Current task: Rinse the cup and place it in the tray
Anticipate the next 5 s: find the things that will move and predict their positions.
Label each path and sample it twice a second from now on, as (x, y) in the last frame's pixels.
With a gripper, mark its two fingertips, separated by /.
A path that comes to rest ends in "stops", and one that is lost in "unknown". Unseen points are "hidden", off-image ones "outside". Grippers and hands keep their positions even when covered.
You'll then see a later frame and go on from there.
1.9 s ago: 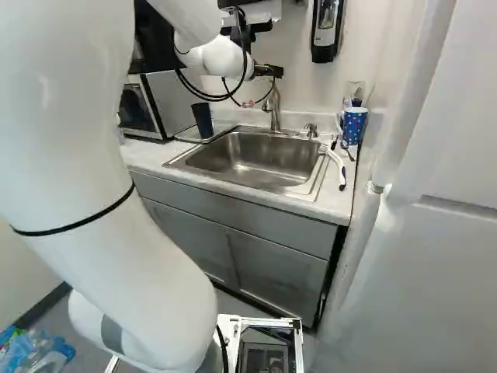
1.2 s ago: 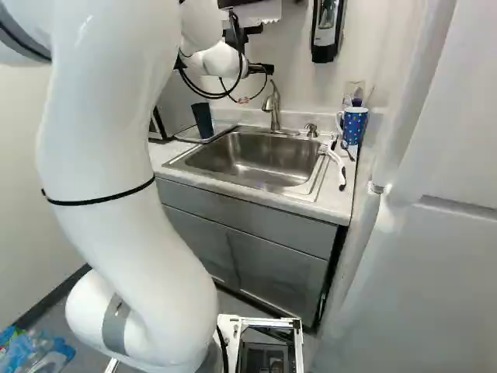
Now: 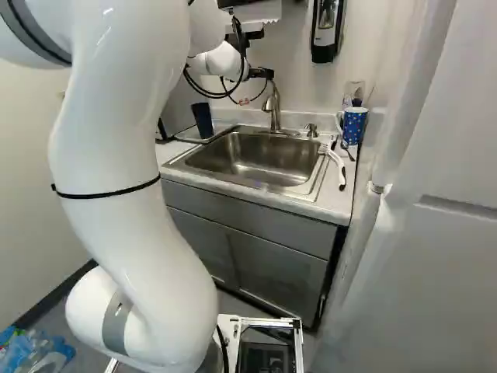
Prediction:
black gripper with red tips: (241, 77)/(268, 78) (241, 78)/(268, 79) (245, 78)/(273, 79) (248, 78)/(278, 80) (245, 92)/(277, 92) (242, 105)/(276, 104) (239, 118)/(275, 117) (235, 132)/(272, 133) stops

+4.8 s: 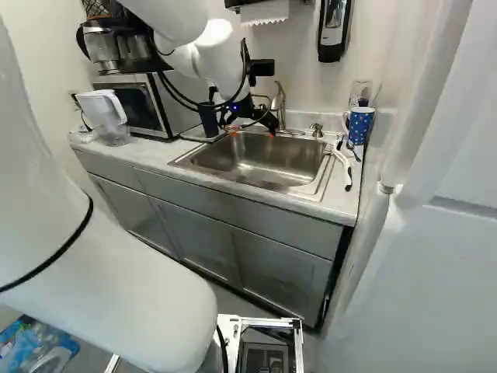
metal faucet handle: (280, 87) (284, 86) (287, 86) (290, 84) (294, 83) (290, 82) (275, 82) hidden hidden hidden hidden

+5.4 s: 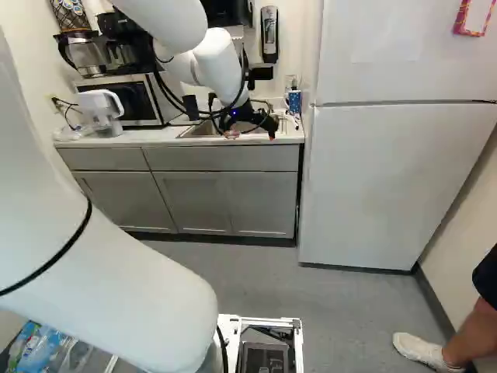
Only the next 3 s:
black gripper with red tips: (233, 138)/(270, 140) (231, 142)/(268, 144) (228, 148)/(265, 150) (224, 157)/(259, 158) (219, 166)/(253, 166) (215, 175)/(248, 173) (213, 180)/(246, 177)

